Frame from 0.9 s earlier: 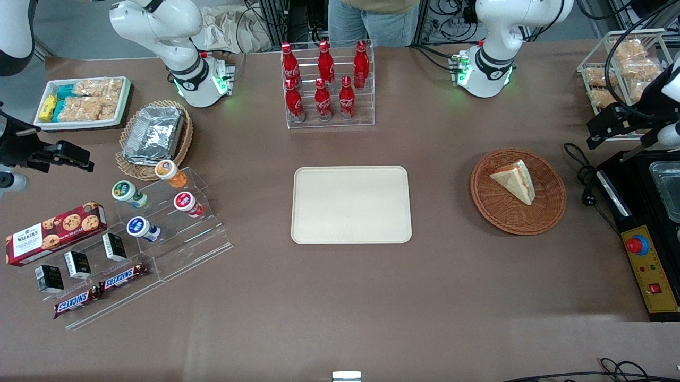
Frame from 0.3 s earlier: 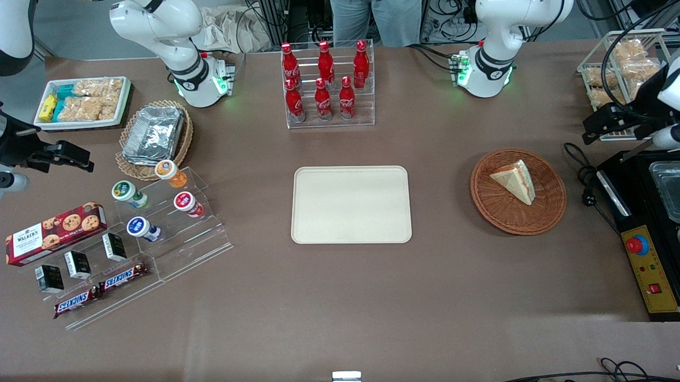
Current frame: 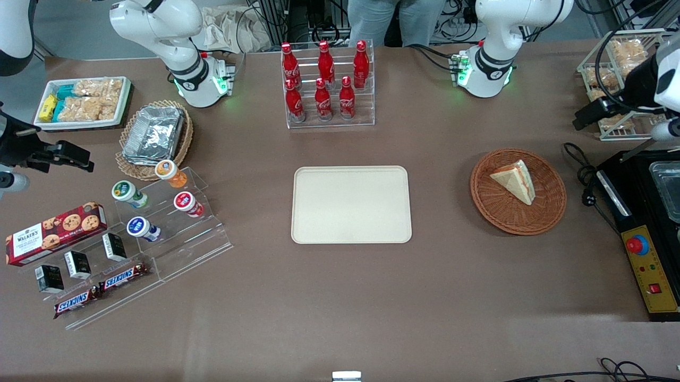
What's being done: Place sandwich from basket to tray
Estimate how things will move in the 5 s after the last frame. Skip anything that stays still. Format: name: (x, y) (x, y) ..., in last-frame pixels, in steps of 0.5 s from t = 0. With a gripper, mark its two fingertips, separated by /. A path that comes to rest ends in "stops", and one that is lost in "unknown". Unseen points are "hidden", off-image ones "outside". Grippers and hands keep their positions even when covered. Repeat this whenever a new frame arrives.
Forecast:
triangular sandwich: (515, 180) (515, 180) (515, 180) (515, 180) (515, 180) (515, 180) (515, 180) (515, 180) (516, 180) (525, 174) (534, 168)
gripper: (577, 126)/(616, 112) (555, 114)/(582, 94) (534, 148)/(556, 128) (513, 179)/(531, 159) (507, 187)/(523, 168) (507, 190)/(521, 173) (519, 179)/(536, 158) (526, 170)/(545, 149) (511, 186)/(528, 167) (510, 189)/(523, 174) (521, 181)/(528, 173)

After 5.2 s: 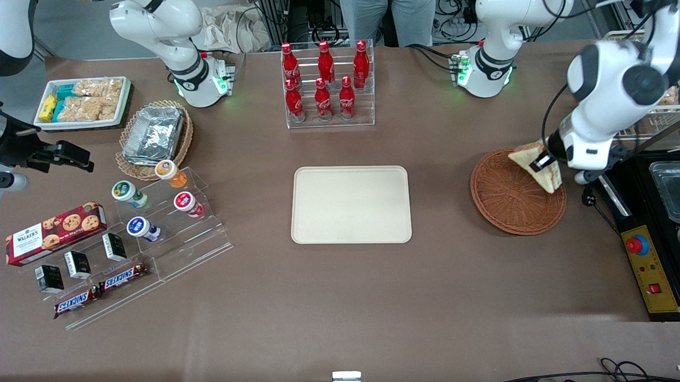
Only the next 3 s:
triangular sandwich: (538, 166) (490, 162) (423, 187) (403, 203) (400, 204) stops
gripper: (533, 169)/(542, 162) (481, 151)/(491, 149) (413, 176)/(421, 177) (397, 198)/(404, 199) (389, 201)/(406, 202) (382, 195)/(412, 198) (459, 208)/(498, 205)

